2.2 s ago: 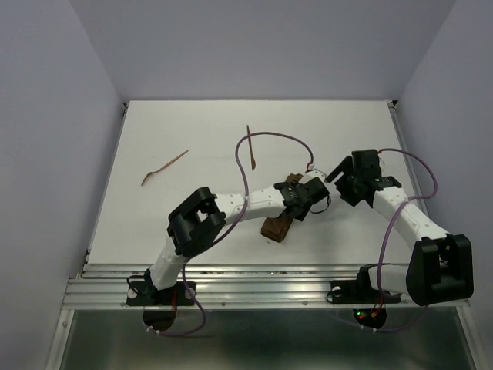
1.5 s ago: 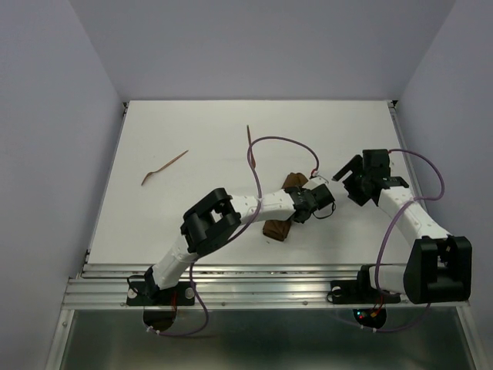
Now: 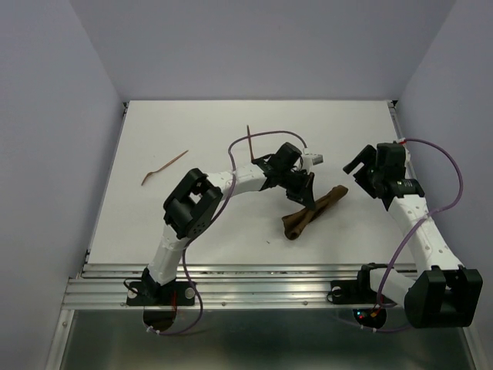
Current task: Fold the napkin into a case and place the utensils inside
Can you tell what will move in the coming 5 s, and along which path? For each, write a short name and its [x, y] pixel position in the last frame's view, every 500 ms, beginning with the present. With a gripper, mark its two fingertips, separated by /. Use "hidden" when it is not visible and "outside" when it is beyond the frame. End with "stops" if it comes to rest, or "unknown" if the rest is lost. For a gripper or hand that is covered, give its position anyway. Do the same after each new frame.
brown cloth napkin: [312, 212] [308, 211] [304, 210] [301, 208] [300, 207] [299, 206] [298, 206] [298, 205] [299, 205] [298, 204] [297, 199]
robot's left gripper: [315, 208]/[315, 208] [311, 208]/[311, 208] [303, 205]/[303, 205] [290, 201]/[295, 201] [279, 189]/[281, 189] [279, 214]/[279, 214] [276, 208]/[276, 208] [279, 219]/[279, 219] [275, 220]/[275, 220] [274, 218]/[274, 218] [270, 214]/[270, 214]
robot's right gripper: [346, 168]/[362, 183] [342, 170]/[358, 185] [337, 174]/[355, 187] [334, 176]/[351, 189] [317, 189]/[319, 190] [314, 194]/[316, 195] [318, 183]/[321, 184] [318, 182]/[320, 183] [320, 177]/[322, 178] [325, 193]/[327, 194] [322, 188]/[324, 189]

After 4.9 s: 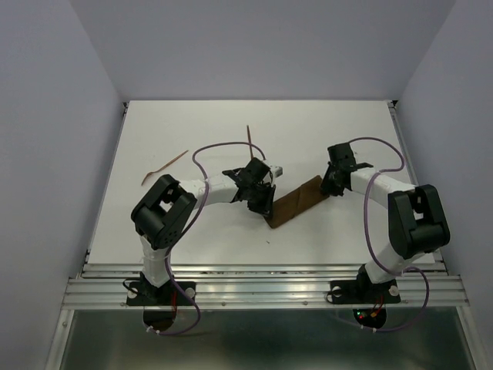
brown cloth napkin: [297, 202] [295, 191] [295, 190] [295, 190] [295, 190] [295, 190] [295, 190] [294, 191] [292, 191] [290, 192] [288, 193]
copper knife: [251, 148] [251, 148] [251, 148] [251, 148] [247, 154] [236, 169] [249, 184] [262, 193] [266, 200] [270, 207] [271, 204]
robot's left gripper: [271, 216]/[271, 216] [261, 178]/[263, 179] [244, 151]/[259, 151] [241, 146]/[255, 145] [245, 146]/[247, 146] [238, 167]/[238, 167] [248, 176]/[248, 176] [271, 191]/[271, 191] [274, 195]/[274, 195] [275, 203]/[275, 203] [274, 202]/[274, 202]
robot's right gripper: [323, 190]/[325, 191] [319, 175]/[327, 178] [321, 165]/[338, 173] [322, 173]/[339, 181] [321, 176]/[338, 185] [321, 178]/[338, 187] [319, 179]/[335, 187] [320, 173]/[328, 178] [312, 174]/[320, 177] [308, 174]/[317, 176] [306, 175]/[314, 177]

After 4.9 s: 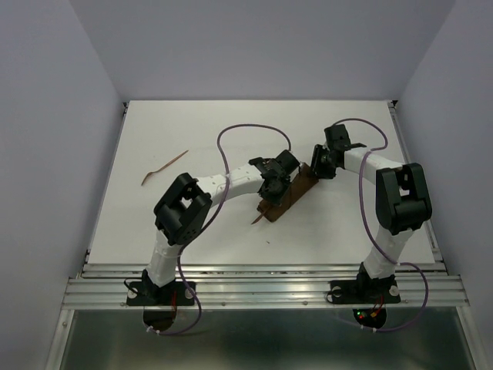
brown cloth napkin: [288, 193] [287, 193] [284, 191] [282, 184] [282, 182] [281, 181] [280, 181] [281, 184] [283, 192] stops
copper knife: [270, 206] [271, 199] [273, 192] [273, 188] [273, 189] [273, 189] [273, 190] [278, 195] [287, 203] stops
robot's left gripper: [274, 203]/[274, 203] [277, 197]/[277, 197] [279, 189]/[279, 189] [281, 184]/[281, 184] [278, 180]/[282, 184] [271, 170]/[278, 175] [252, 165]/[252, 165] [253, 192]/[253, 192] [256, 203]/[256, 203] [276, 195]/[276, 195] [272, 217]/[272, 217]
robot's right gripper: [306, 175]/[314, 177] [305, 175]/[313, 177] [304, 175]/[312, 178] [304, 176]/[311, 179] [303, 174]/[314, 177] [312, 163]/[328, 168] [314, 192]/[329, 199] [311, 194]/[326, 200] [308, 195]/[323, 201] [297, 198]/[307, 201] [285, 203]/[291, 204]

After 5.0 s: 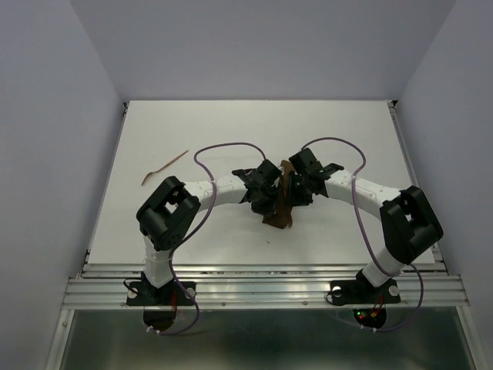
copper knife: [288, 205] [290, 206] [289, 204] [289, 203] [289, 203] [289, 203] [288, 200] [288, 196] [288, 192] stops

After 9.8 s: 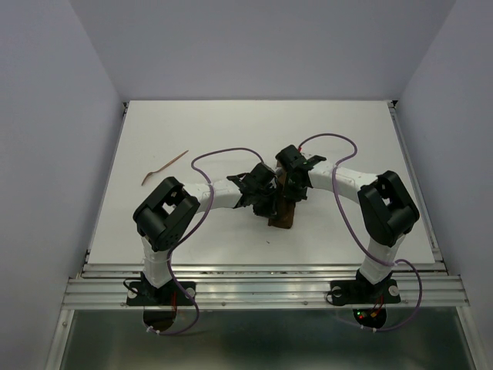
copper fork: [163, 168] [163, 168] [163, 168] [163, 168] [163, 168] [163, 168] [181, 174] [204, 181] [226, 188] [233, 192] [234, 193]
robot's left gripper: [278, 218]/[278, 218] [278, 218]/[278, 218] [277, 219]/[277, 219] [255, 205]/[263, 206] [182, 158]/[200, 153] [154, 159]/[175, 153] [166, 171]/[183, 167] [199, 174]/[199, 174] [230, 181]/[230, 181] [235, 186]/[235, 186] [225, 184]/[232, 181]
robot's right gripper: [289, 200]/[290, 200] [290, 200]/[290, 200] [283, 197]/[295, 199] [292, 188]/[314, 194] [294, 189]/[317, 194] [292, 194]/[316, 199] stops

